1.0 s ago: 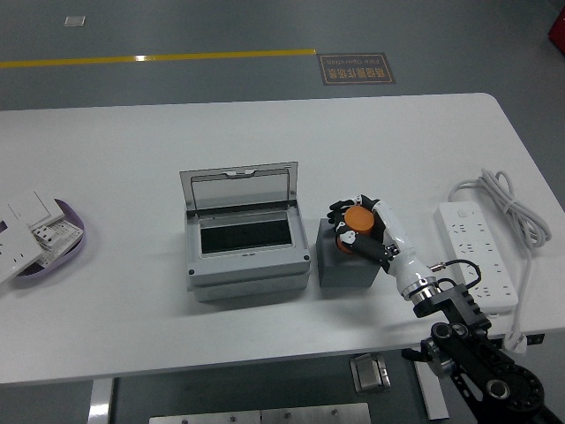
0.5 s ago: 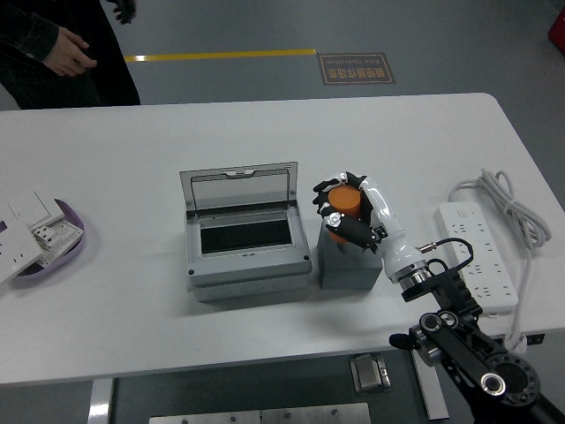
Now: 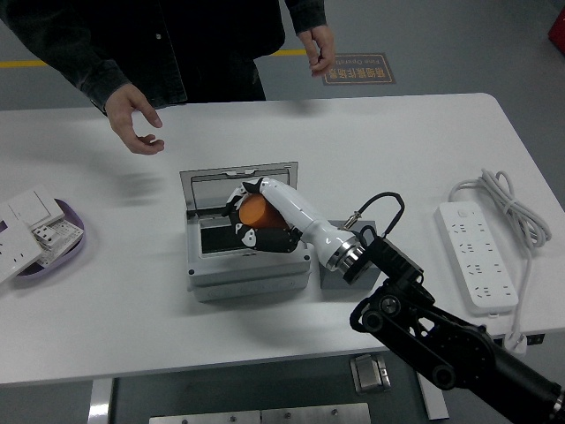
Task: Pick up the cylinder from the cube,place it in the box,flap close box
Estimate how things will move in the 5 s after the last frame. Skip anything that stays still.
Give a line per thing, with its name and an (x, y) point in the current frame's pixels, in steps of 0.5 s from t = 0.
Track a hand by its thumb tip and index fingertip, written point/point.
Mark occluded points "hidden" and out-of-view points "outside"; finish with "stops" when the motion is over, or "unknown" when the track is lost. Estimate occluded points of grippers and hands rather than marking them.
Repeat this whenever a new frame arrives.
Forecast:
orange cylinder: (263, 216) (250, 233) (248, 238) (248, 240) (256, 240) stops
white and black robot hand: (239, 230)/(226, 206) (231, 250)/(220, 216) (228, 252)/(217, 218) (219, 253)/(203, 221) (202, 242)/(190, 202) (226, 186)/(219, 143) (249, 198)/(239, 159) (249, 238)/(227, 193) (250, 238)/(243, 200) (308, 167)/(312, 128) (444, 170)/(441, 119)
human hand on the left: (160, 125)/(163, 148) (213, 164)/(183, 211) (214, 167)/(187, 210) (213, 167)/(189, 210) (213, 168)/(189, 210) (212, 167)/(189, 210) (212, 169)/(189, 212) (212, 174)/(191, 217) (150, 114)/(122, 148) (18, 87)/(19, 101) outside
human hand on the right: (313, 64)/(313, 72) (263, 163)/(300, 202) (273, 164)/(303, 208) (276, 165)/(305, 208) (278, 165)/(305, 208) (282, 165)/(305, 208) (284, 167)/(308, 205) (286, 173)/(316, 196) (295, 136)/(313, 159) outside outside

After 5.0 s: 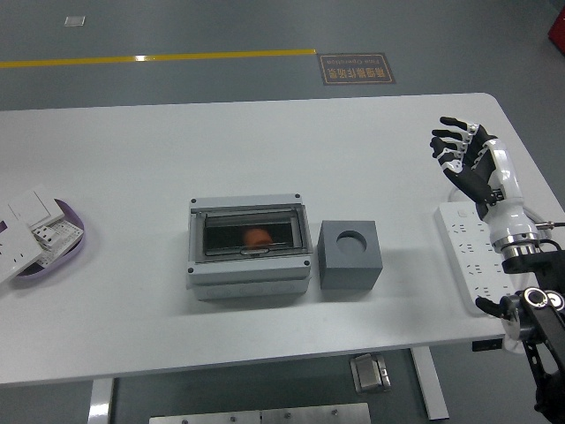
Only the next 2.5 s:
white and black robot hand: (444, 170)/(441, 119) (484, 180)/(488, 131) (481, 189)/(483, 142) (475, 195)/(477, 150) (473, 194)/(474, 148) (467, 194)/(469, 148)

